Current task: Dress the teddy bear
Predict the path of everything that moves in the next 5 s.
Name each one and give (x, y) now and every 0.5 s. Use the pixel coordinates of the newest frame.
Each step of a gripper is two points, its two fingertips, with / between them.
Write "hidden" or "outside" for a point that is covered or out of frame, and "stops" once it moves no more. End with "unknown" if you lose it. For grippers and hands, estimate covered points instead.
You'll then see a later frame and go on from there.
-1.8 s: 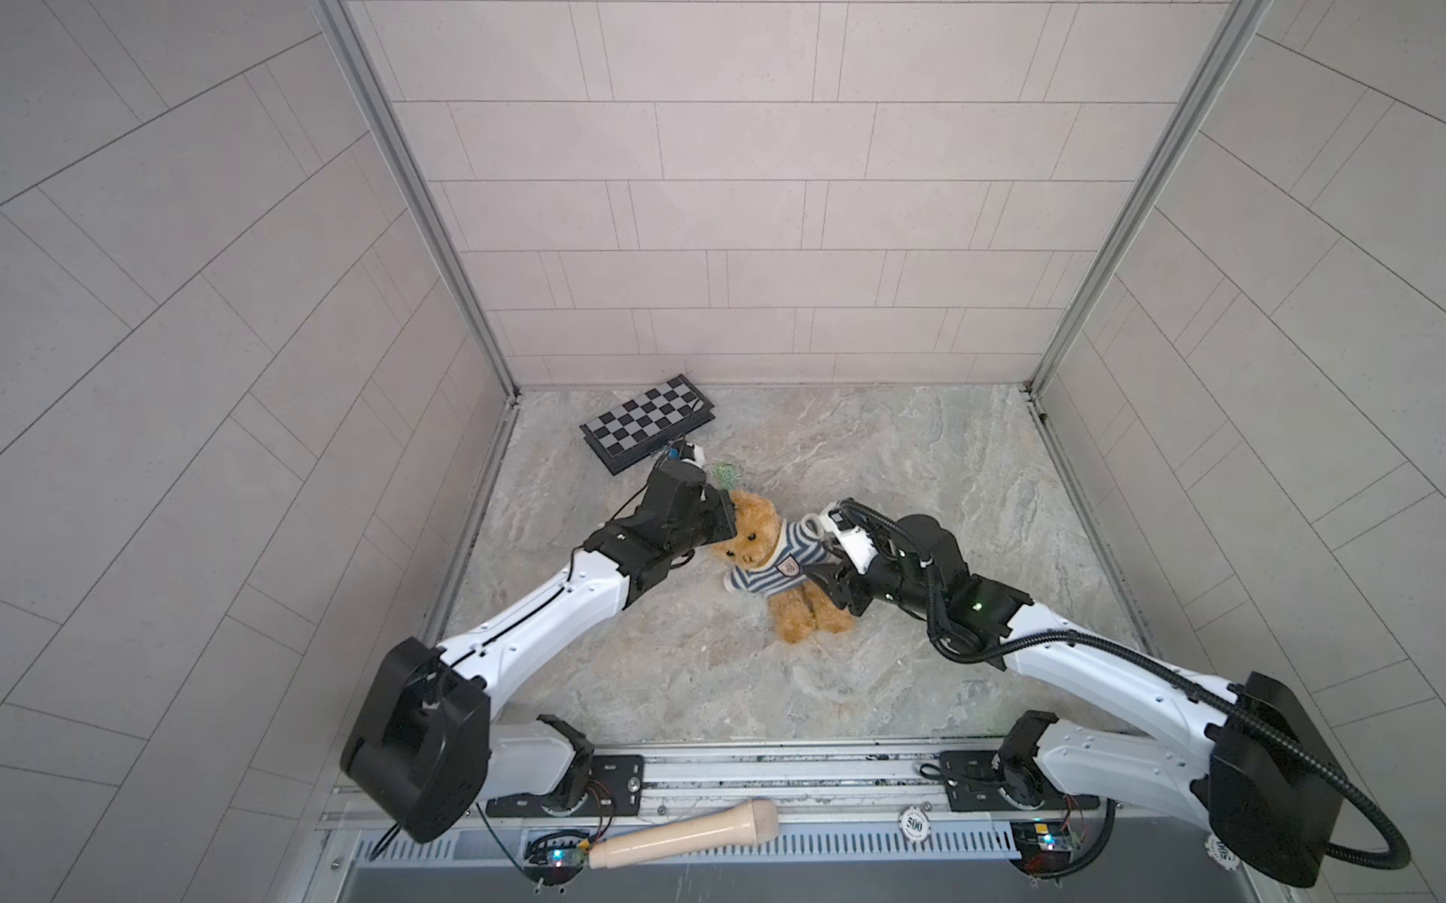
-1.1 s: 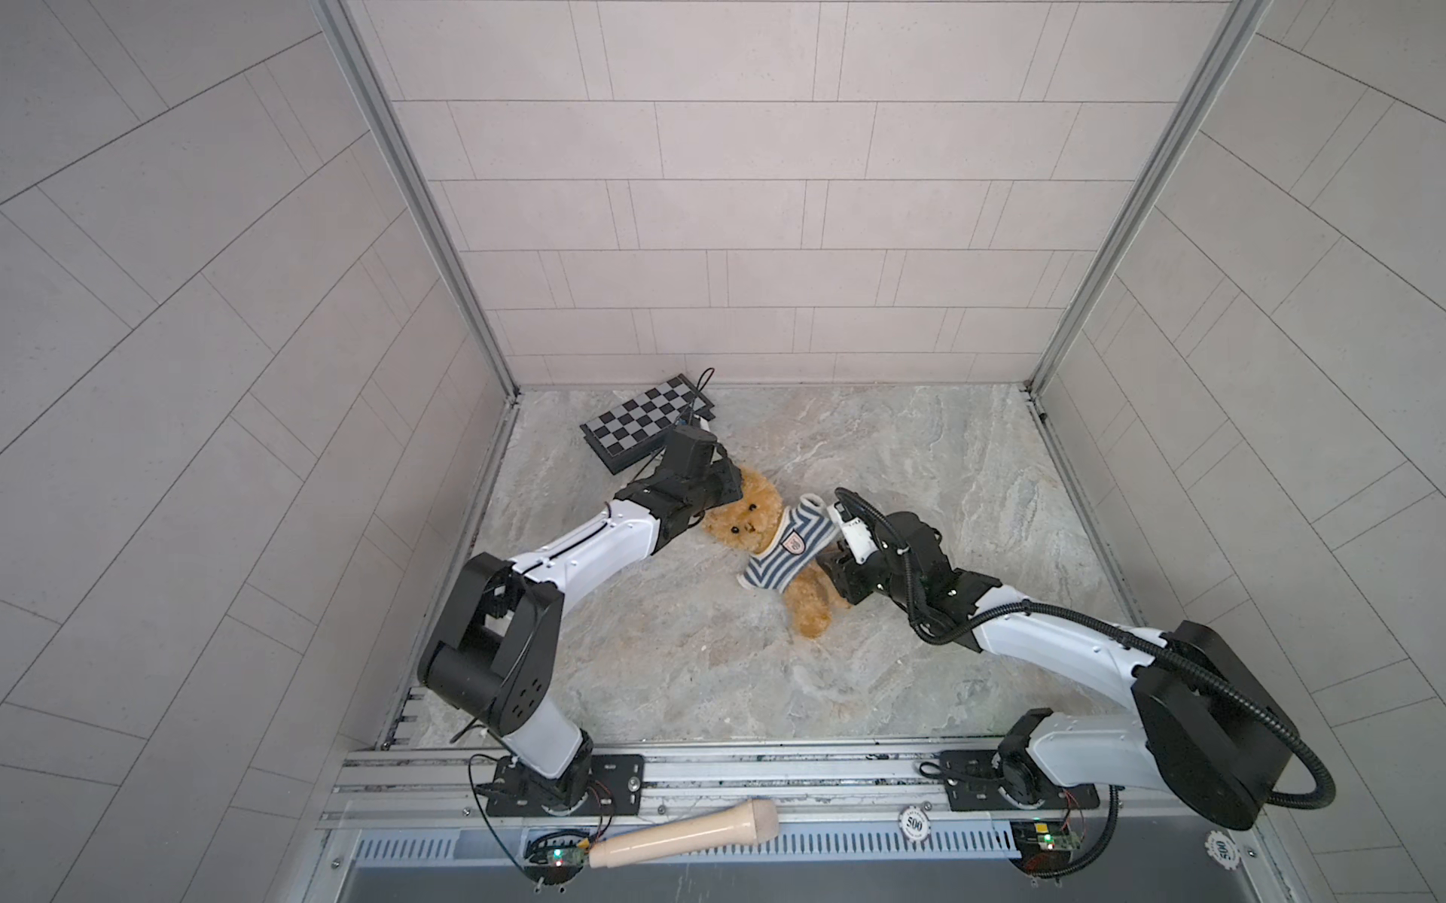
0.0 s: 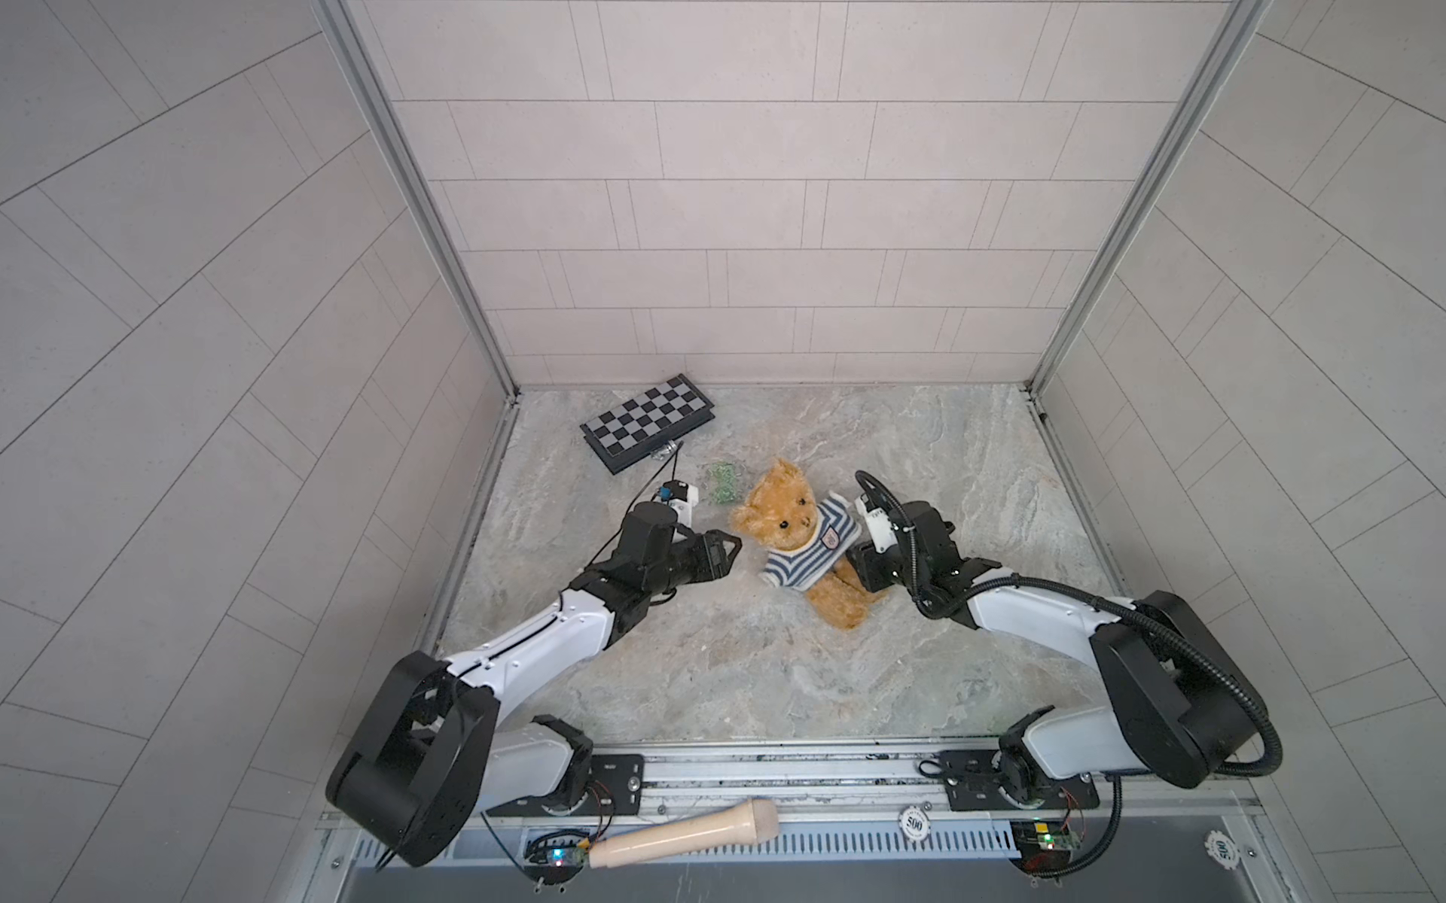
brown teddy bear: (804, 542) (811, 540) (816, 538) (823, 544) (825, 550) (824, 551) (823, 551) (822, 551) (822, 551) (813, 558) (822, 569)
blue and white striped sweater: (813, 544) (818, 542) (823, 542) (826, 552) (829, 557) (827, 558) (825, 561) (825, 562) (825, 562) (809, 571) (818, 578)
left gripper: (732, 564)/(743, 542) (764, 589)/(775, 567) (782, 581)/(792, 560) (801, 590)/(810, 571) (804, 597)/(813, 580) (802, 603)/(811, 587) (793, 629)/(802, 610) (802, 622)/(807, 601) (799, 610)/(803, 591) (791, 600)/(791, 582) (786, 600)/(786, 582)
right gripper: (847, 553)/(856, 544) (847, 553)/(856, 544) (844, 556)/(853, 546) (846, 566)/(855, 555) (850, 574)/(859, 562) (835, 578)/(846, 569) (830, 576)/(840, 567) (829, 576)/(838, 567) (829, 577)/(838, 568) (807, 594)/(816, 585) (811, 594)/(820, 585)

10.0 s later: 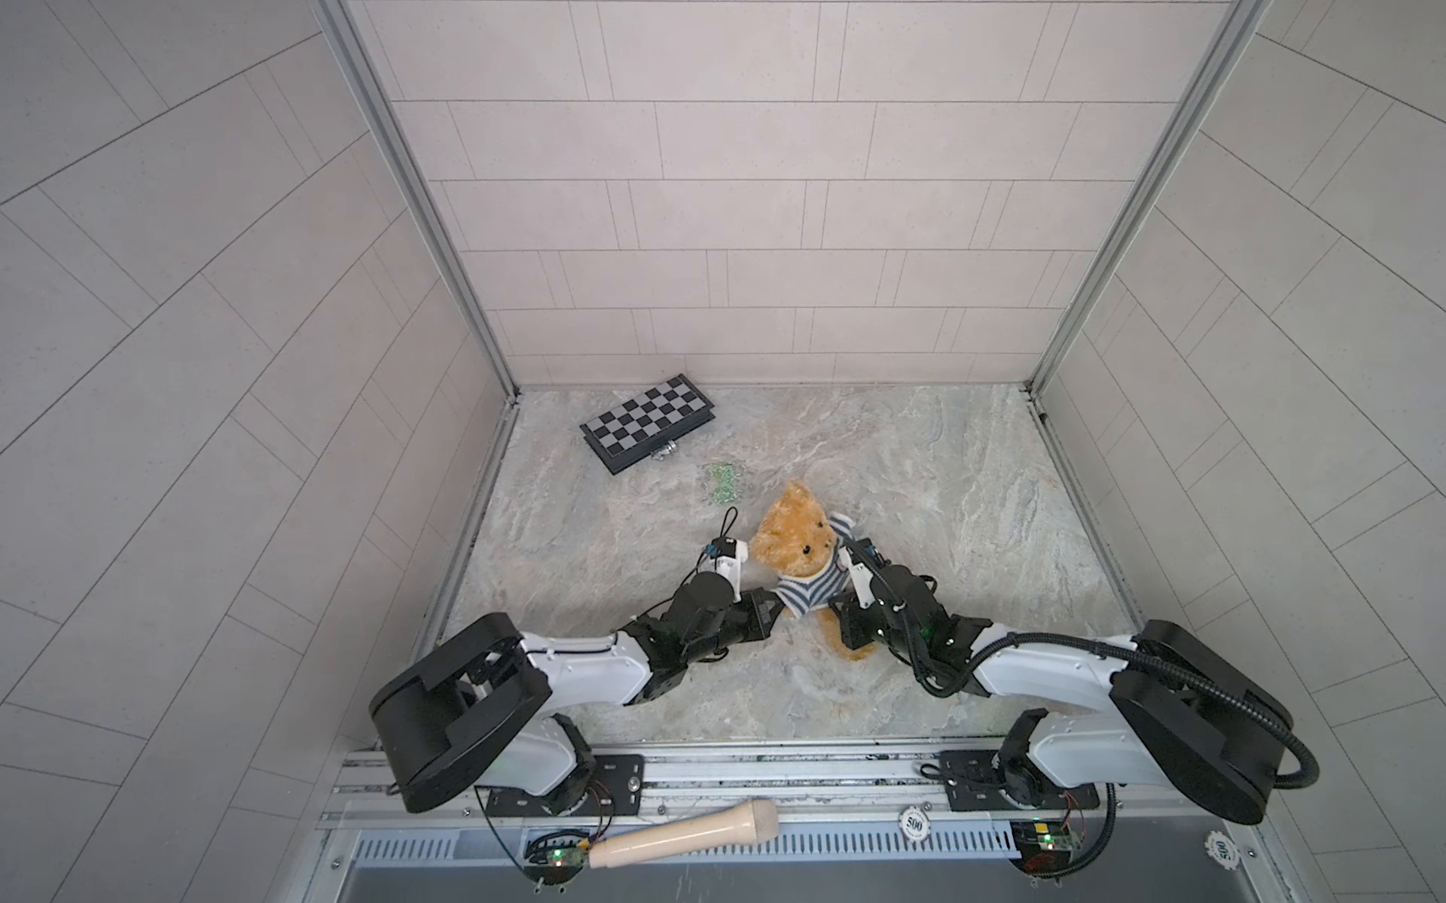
right gripper: (829, 605)/(838, 596) (829, 607)/(838, 598) (831, 603)/(841, 594) (831, 603)/(841, 594) (833, 603)/(842, 594) (838, 605)/(848, 596) (827, 595)/(838, 586) (813, 594)/(825, 585) (831, 582)/(841, 573) (831, 576)/(843, 567) (804, 579)/(816, 570)

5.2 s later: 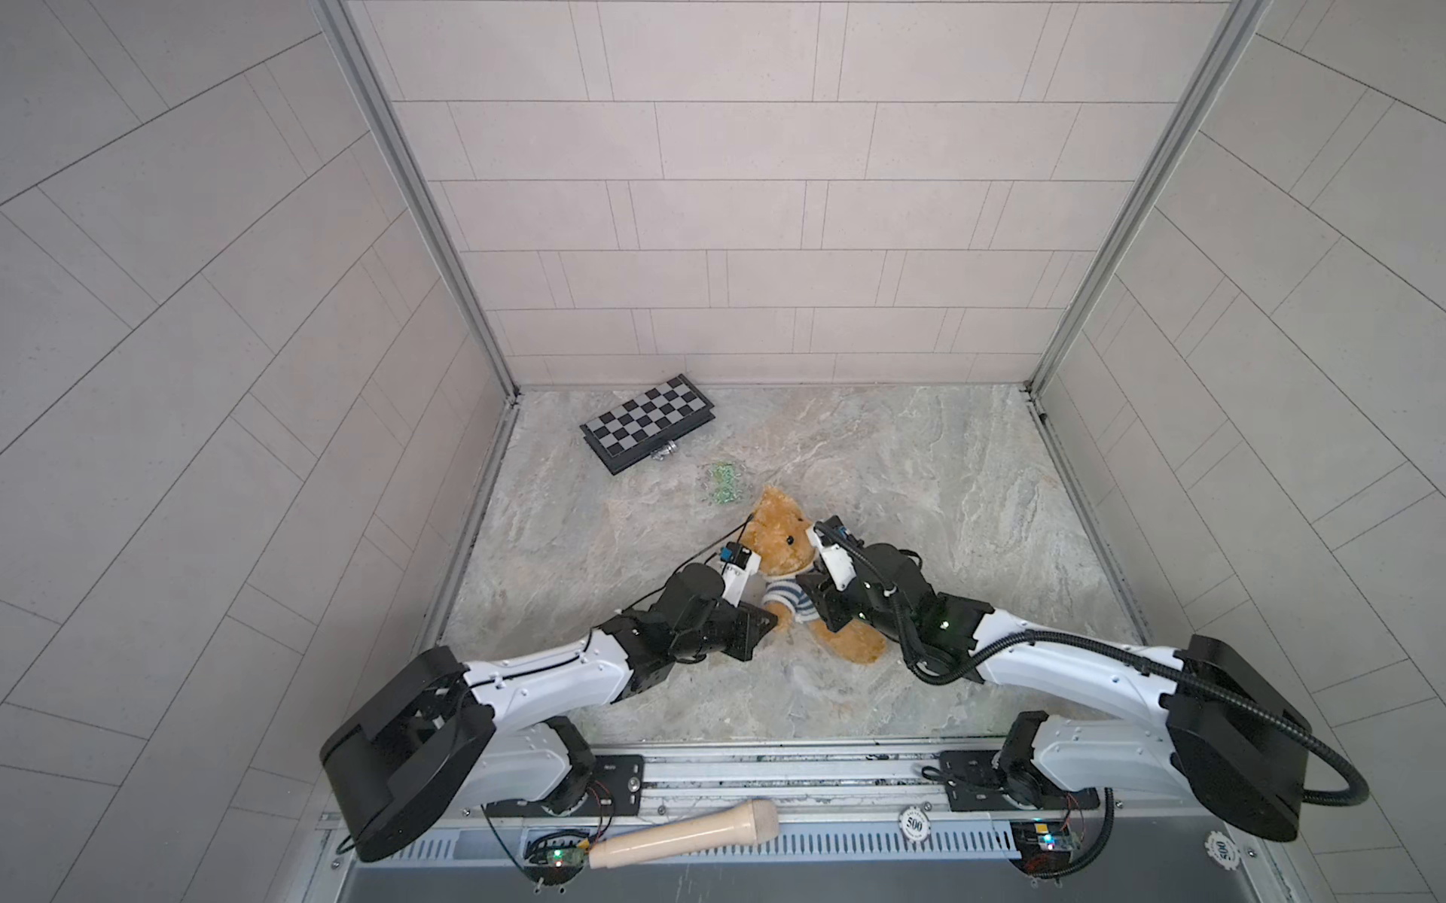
brown teddy bear: (807, 576) (798, 572) (798, 576) (793, 573) (777, 582) (777, 580) (773, 576) (773, 581) (789, 588) (805, 593) (786, 588)
blue and white striped sweater: (804, 587) (793, 580) (793, 578) (786, 580) (780, 598) (775, 594) (783, 588) (782, 594) (791, 598) (799, 598) (779, 586)
left gripper: (773, 625)/(780, 614) (765, 620)/(770, 609) (752, 616)/(759, 605) (768, 603)/(775, 591) (782, 594)/(786, 582) (784, 592)/(788, 580) (770, 591)/(777, 578) (765, 588)/(773, 574) (780, 591)/(788, 579) (793, 598)/(799, 587) (746, 605)/(752, 594)
right gripper: (795, 580)/(807, 571) (806, 577)/(817, 568) (836, 582)/(845, 571) (811, 582)/(822, 576) (795, 612)/(809, 585) (791, 608)/(803, 595) (807, 586)/(816, 578) (812, 584)/(821, 577) (823, 582)/(836, 570) (833, 579)/(851, 561) (821, 590)/(837, 573)

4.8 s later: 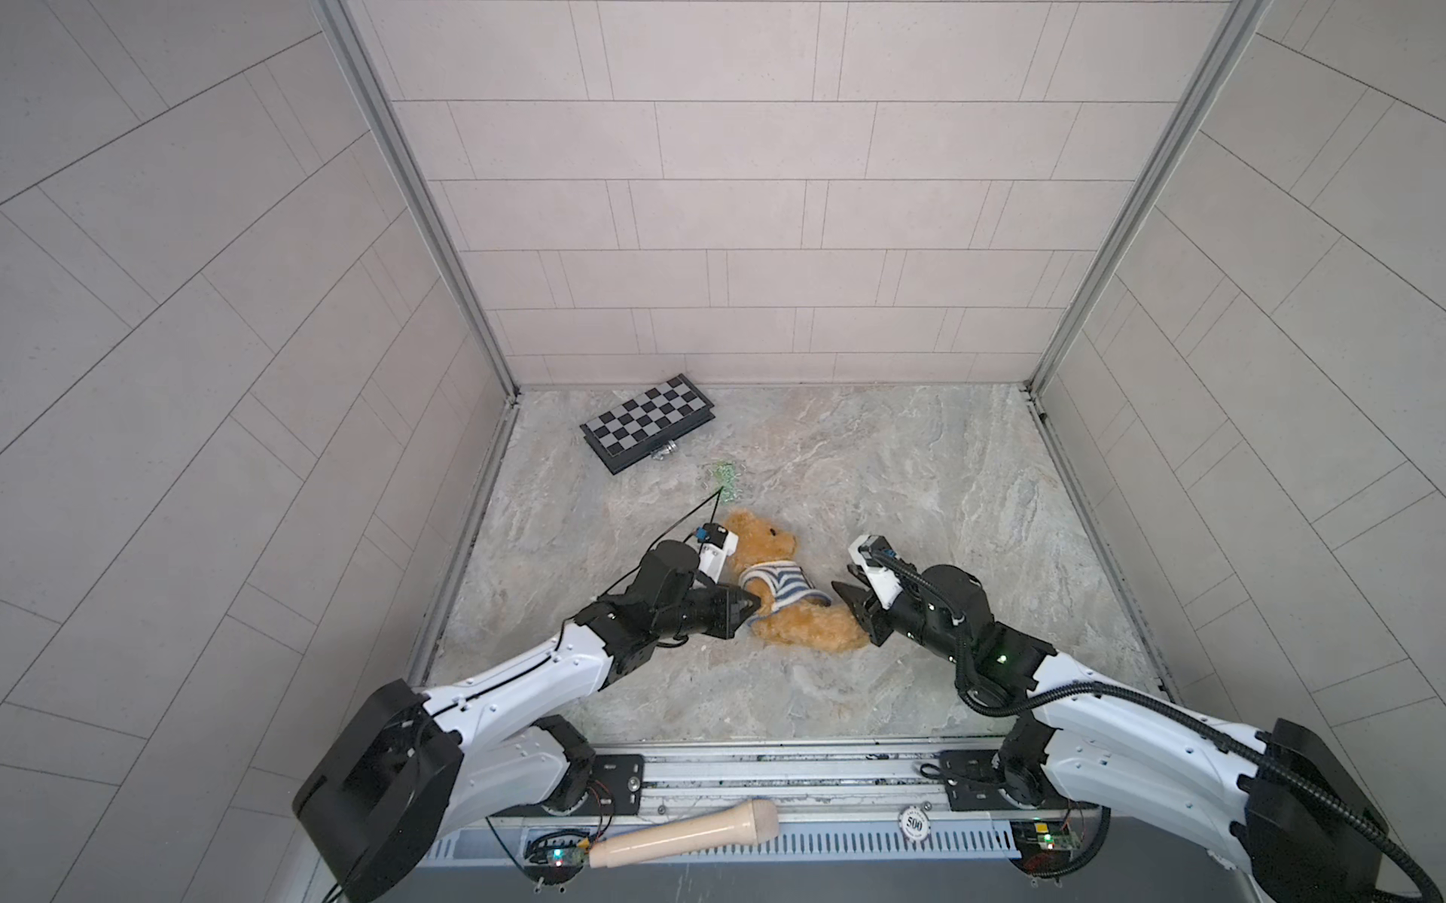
brown teddy bear: (789, 587) (782, 589) (793, 591) (793, 591) (770, 587) (753, 592) (735, 597) stops
blue and white striped sweater: (782, 587) (773, 585) (786, 587) (789, 589) (773, 585) (759, 591) (746, 597) stops
left gripper: (757, 607)/(761, 596) (725, 600)/(732, 589) (791, 585)/(798, 571) (777, 598)/(782, 585) (746, 600)/(750, 587) (744, 603)/(748, 589) (741, 605)/(746, 591) stops
right gripper: (831, 585)/(847, 569) (800, 600)/(816, 582) (789, 596)/(804, 585) (822, 580)/(845, 564) (818, 591)/(838, 576) (798, 598)/(815, 583) (779, 604)/(791, 590) (774, 605)/(785, 593) (781, 599)/(794, 587) (783, 589)/(795, 579) (776, 586)/(787, 577)

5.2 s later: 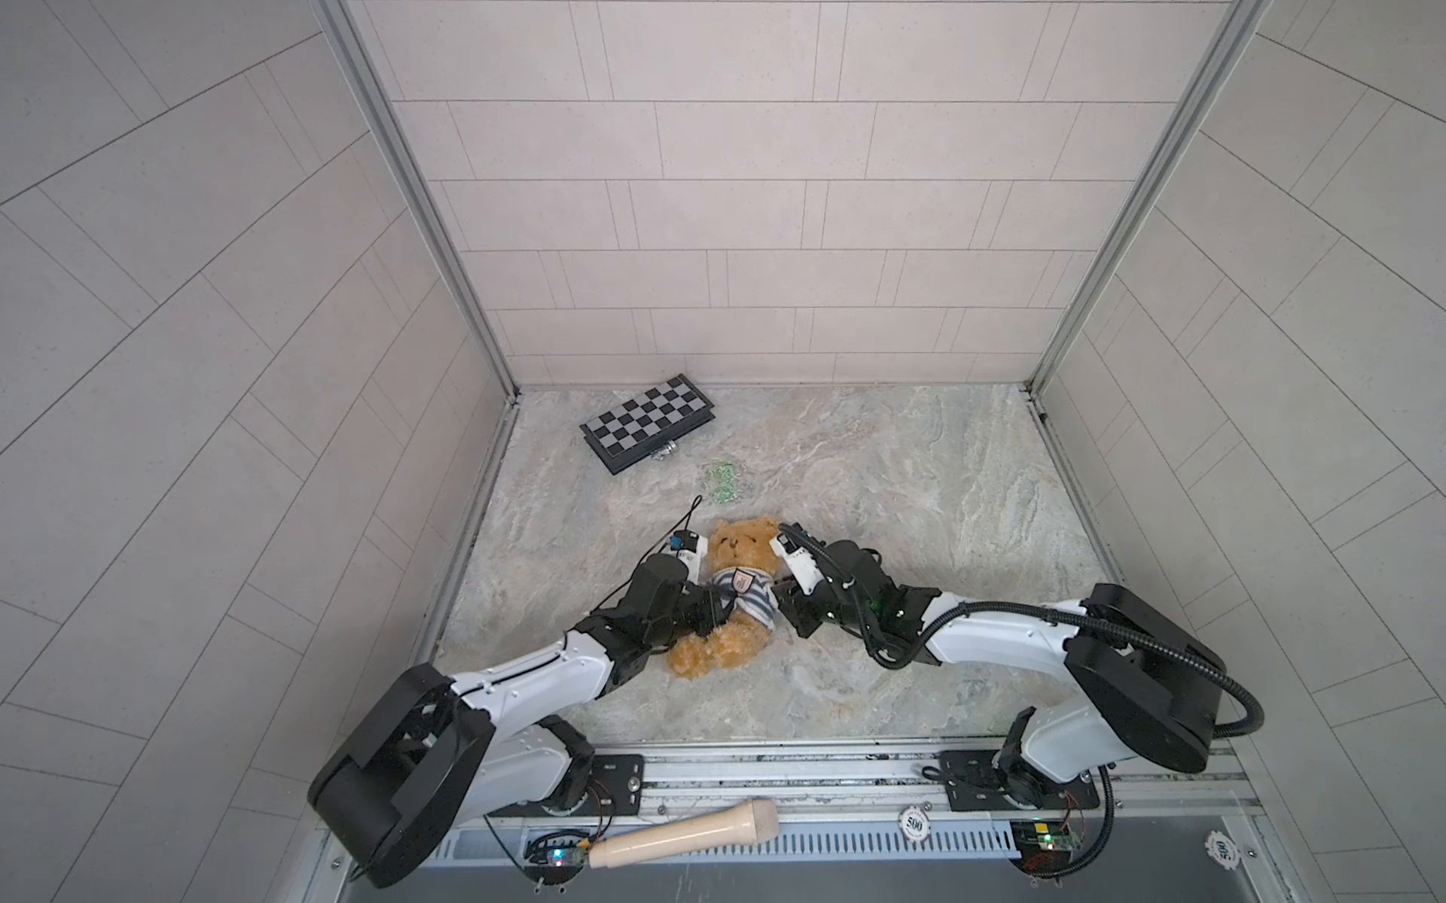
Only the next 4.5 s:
right gripper: (770, 587)/(782, 578) (763, 583)/(774, 574) (768, 586)/(779, 577) (766, 591)/(777, 582) (771, 592)/(783, 582) (795, 594)/(813, 582) (780, 594)/(793, 585) (773, 598)/(784, 591) stops

